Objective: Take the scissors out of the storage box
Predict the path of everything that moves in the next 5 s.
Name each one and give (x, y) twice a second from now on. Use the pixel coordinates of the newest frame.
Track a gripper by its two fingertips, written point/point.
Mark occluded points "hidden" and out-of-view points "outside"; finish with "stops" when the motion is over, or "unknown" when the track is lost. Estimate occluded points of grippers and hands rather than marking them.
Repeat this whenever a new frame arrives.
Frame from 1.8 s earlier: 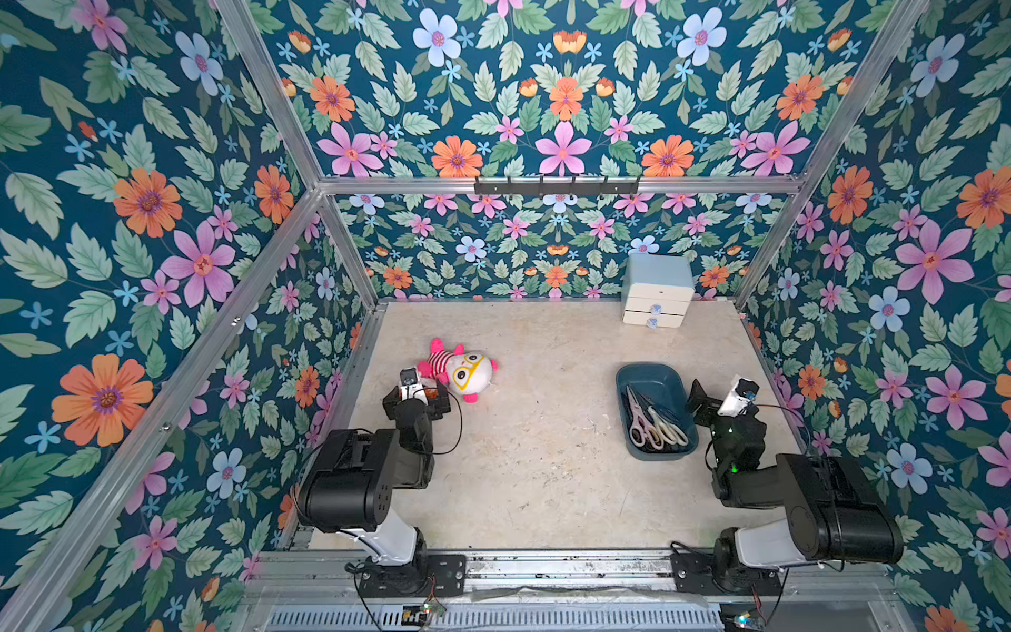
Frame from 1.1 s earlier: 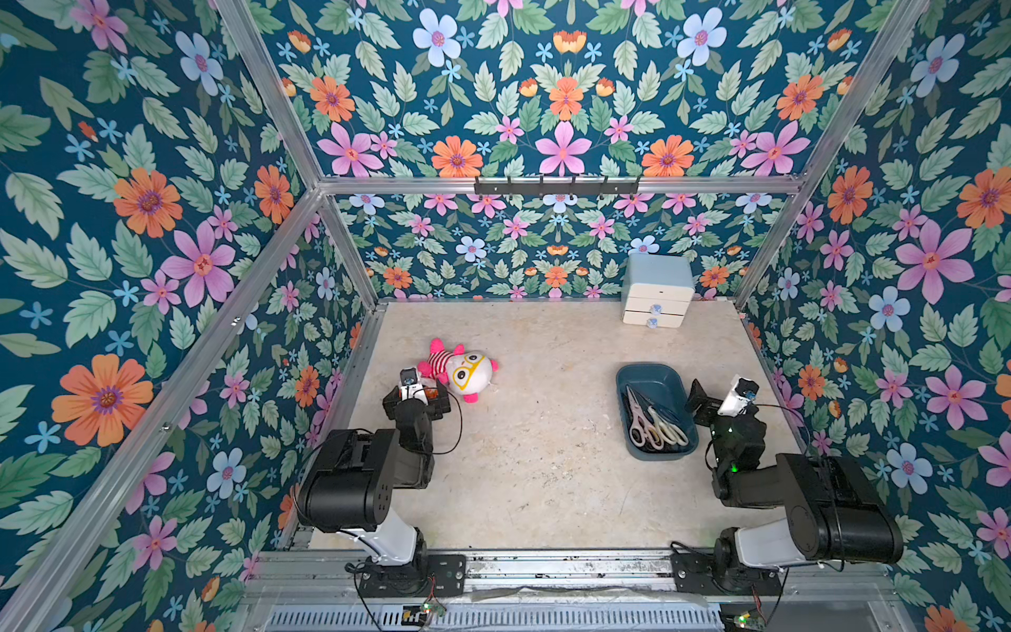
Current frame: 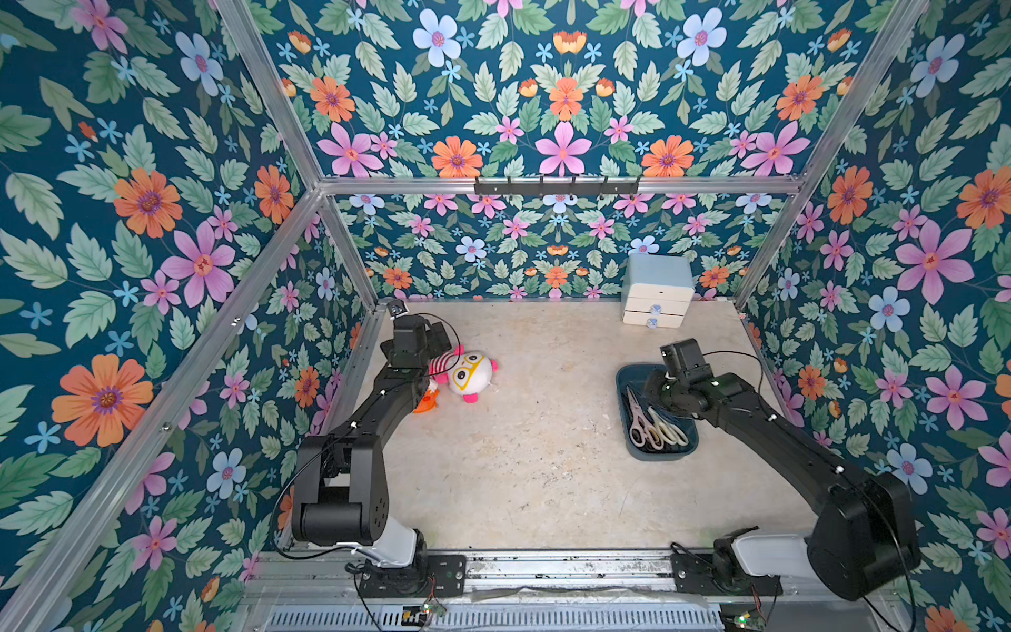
teal storage box: (656, 411) (656, 411) (654, 414) (682, 398) stops
pink scissors: (641, 422) (641, 422) (637, 422) (667, 409) (670, 404) (670, 404) (670, 404) (670, 404) (667, 403) stops
cream kitchen scissors: (663, 425) (663, 425) (659, 428) (686, 412) stops
dark blue scissors: (649, 417) (649, 417) (646, 420) (674, 406) stops
yellow and black scissors: (654, 423) (654, 423) (649, 425) (677, 411) stops
black scissors: (649, 427) (649, 427) (645, 428) (671, 412) stops
left gripper: (404, 335)/(441, 333) (471, 360)/(483, 376) (474, 357)/(487, 373) (477, 353)/(489, 369) (475, 359)/(488, 376) (477, 362)/(490, 379) (476, 362)/(488, 379) (473, 363)/(485, 381) stops
right gripper: (648, 395)/(656, 381) (618, 392)/(627, 387) (614, 390)/(622, 389) (641, 377)/(649, 376) (651, 368)/(662, 365) (662, 401)/(676, 397) stops

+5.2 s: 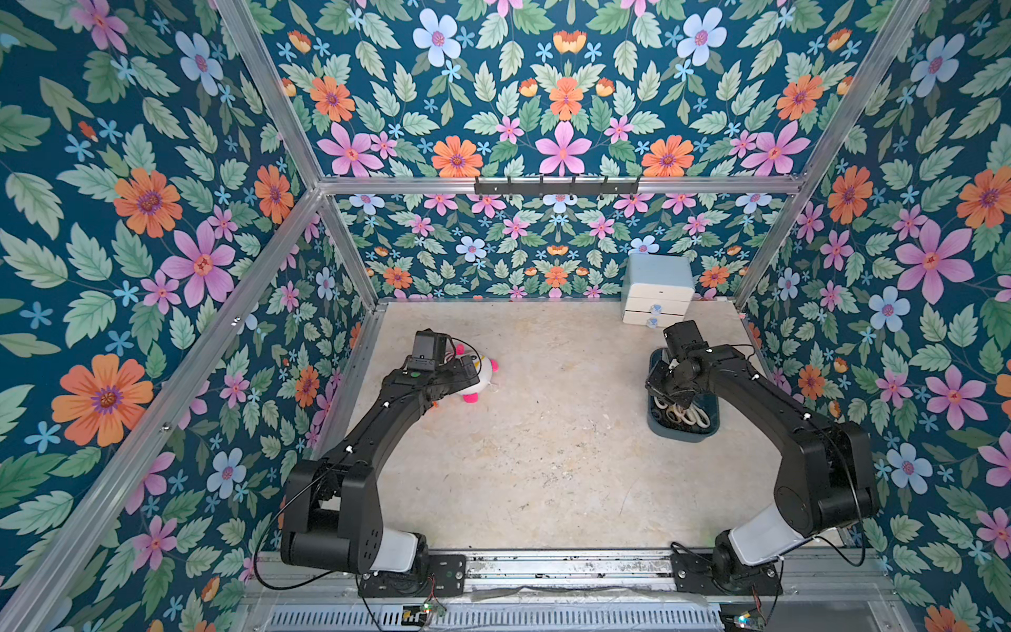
pink scissors: (665, 392) (635, 360) (608, 358) stops
left gripper: (466, 363)/(477, 381) (462, 367)/(475, 385) (459, 377)/(472, 394) (458, 381)/(469, 398) (457, 381)/(469, 398) (462, 375)/(474, 392) (477, 370)/(487, 388) (489, 369)/(497, 387) stops
right gripper: (662, 393)/(668, 392) (630, 367)/(636, 366) (603, 364)/(610, 364) (603, 372)/(610, 372) (600, 373)/(613, 373) (606, 365)/(620, 365) (648, 385)/(661, 383) (685, 407)/(697, 404) (685, 410)/(697, 406) (682, 410)/(694, 407) (679, 407)/(687, 404)

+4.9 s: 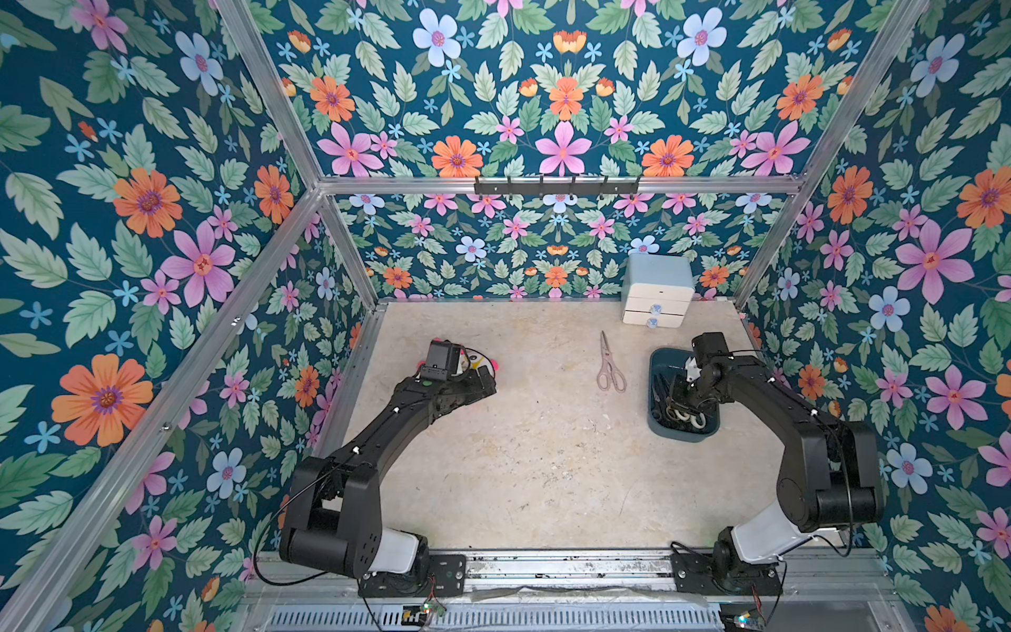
cream kitchen scissors: (686, 406) (679, 403) (681, 400) (673, 381) (603, 365) (579, 363) stops
left gripper: (485, 373)/(493, 392) (485, 371)/(493, 389) (485, 368)/(493, 387) (487, 370)/(494, 389) (475, 376)/(484, 395) (467, 384)/(478, 403) (465, 387)/(476, 407) (464, 381)/(475, 400) (473, 376)/(482, 395) (492, 370)/(499, 389) (499, 368)/(505, 387)
right gripper: (681, 408)/(689, 404) (675, 404)/(681, 401) (676, 400)/(682, 397) (668, 386)/(675, 382) (597, 372)/(603, 371) (574, 370)/(580, 368) (571, 374)/(582, 372) (564, 362)/(578, 362) (585, 353)/(600, 352) (651, 377)/(664, 373) (668, 392)/(680, 388)

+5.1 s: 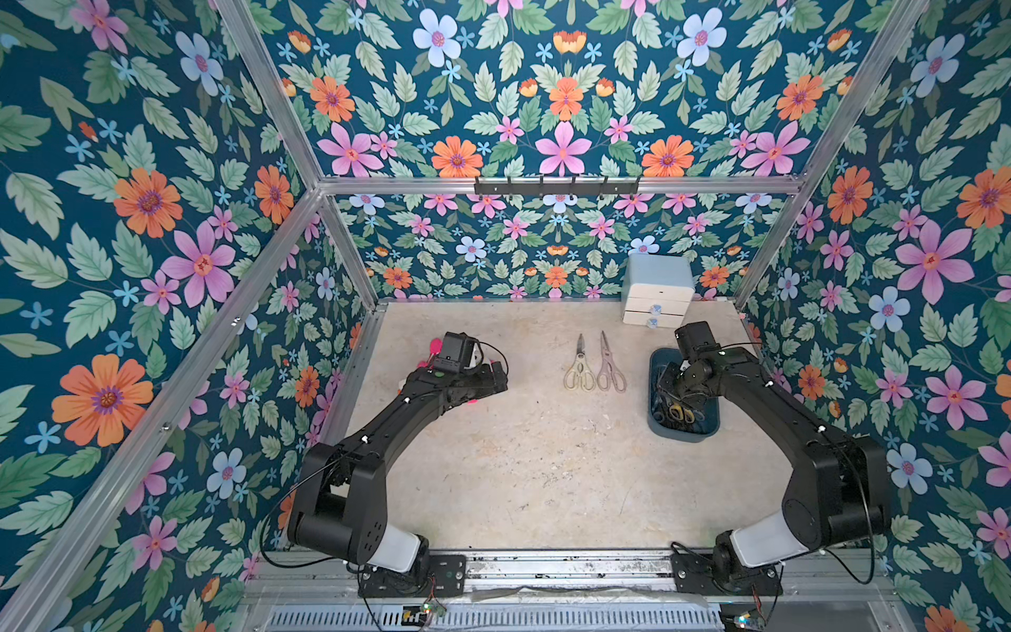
dark blue scissors: (673, 401) (673, 401) (673, 401) (671, 393) (671, 371) (616, 359) (548, 359) (543, 367) stops
left gripper: (499, 368)/(506, 387) (496, 368)/(502, 387) (494, 365)/(501, 386) (494, 365)/(501, 386) (496, 365)/(504, 384) (479, 363)/(490, 381) (468, 376)/(479, 395) stops
right gripper: (668, 395)/(681, 390) (665, 400)/(678, 397) (665, 401)/(675, 398) (667, 395)/(673, 392) (667, 381)/(673, 376) (618, 371)/(621, 365) (551, 371)/(554, 365) (546, 377)/(549, 370) (544, 380)/(548, 372) (550, 382)/(553, 368) (554, 362)/(562, 349)

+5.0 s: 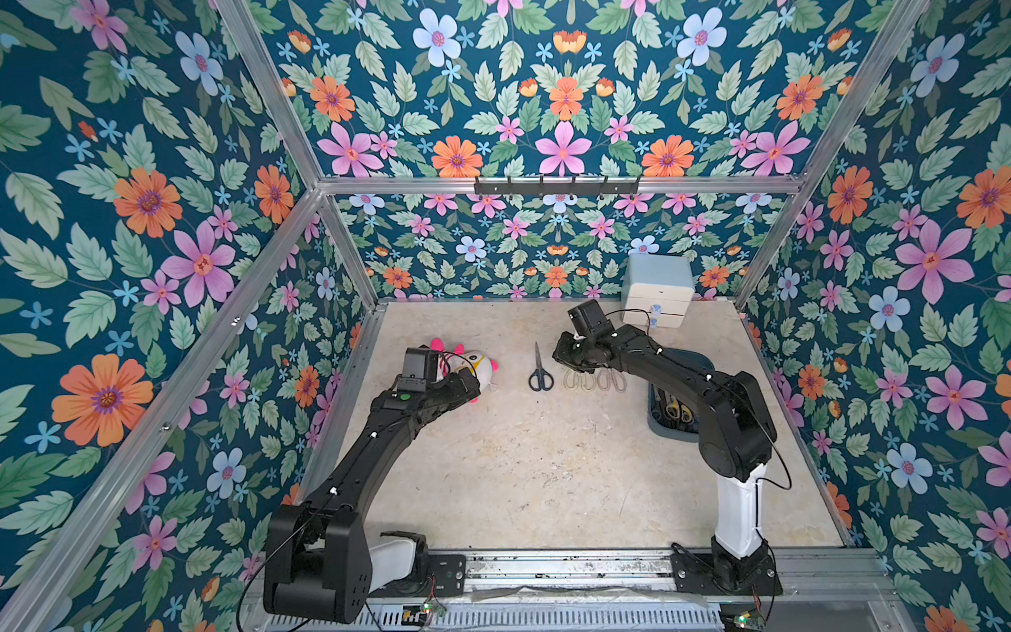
pink and white plush toy: (458, 371) (458, 371) (458, 371) (458, 371) (458, 371) (458, 371) (458, 371) (458, 371) (456, 370) (446, 362) (436, 349)
yellow and black scissors: (676, 404) (676, 404) (676, 404) (676, 404) (676, 404) (676, 404) (677, 400) (660, 387) (618, 367) (593, 355) (548, 360)
left gripper: (468, 374)/(479, 393) (483, 368)/(493, 387) (491, 366)/(500, 385) (494, 365)/(502, 383) (492, 364)/(501, 383) (491, 363)/(501, 382) (493, 363)/(501, 382) (499, 366)/(506, 384) (505, 368)/(511, 385) (489, 359)/(497, 375) (460, 343)/(471, 360)
right gripper: (554, 362)/(562, 349) (629, 368)/(637, 357) (665, 402)/(672, 390) (679, 415)/(686, 403) (678, 414)/(686, 404) (678, 413)/(684, 406) (678, 408)/(683, 402) (661, 399)/(665, 392) (620, 384)/(623, 378) (593, 373)/(596, 367) (548, 374)/(551, 368)

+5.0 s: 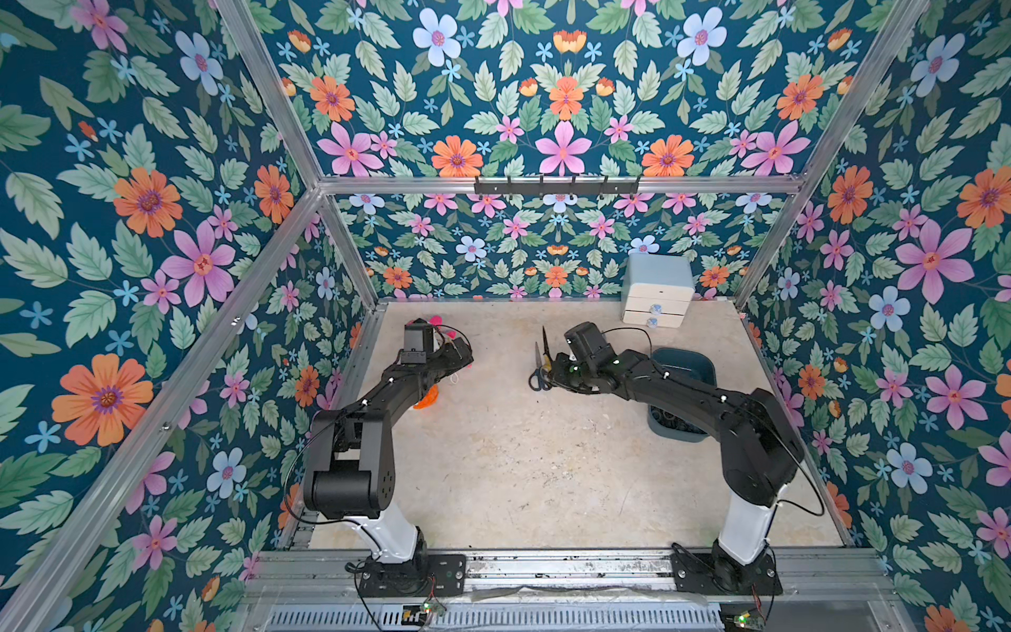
yellow and black scissors: (548, 360) (502, 360) (510, 368) stops
left gripper: (460, 343)/(471, 360) (452, 367)/(463, 384) (447, 374)/(458, 392) (447, 374)/(458, 392) (455, 369)/(465, 387) (499, 365)/(504, 384) (536, 357)/(537, 376) (543, 355)/(543, 373) (537, 362)/(539, 379) stops
right gripper: (548, 374)/(551, 368) (502, 373)/(506, 367) (509, 379)/(513, 374) (506, 382)/(517, 376) (515, 353)/(526, 347) (597, 357)/(607, 349) (671, 393)/(678, 381) (678, 411)/(686, 398) (676, 412)/(684, 400) stops

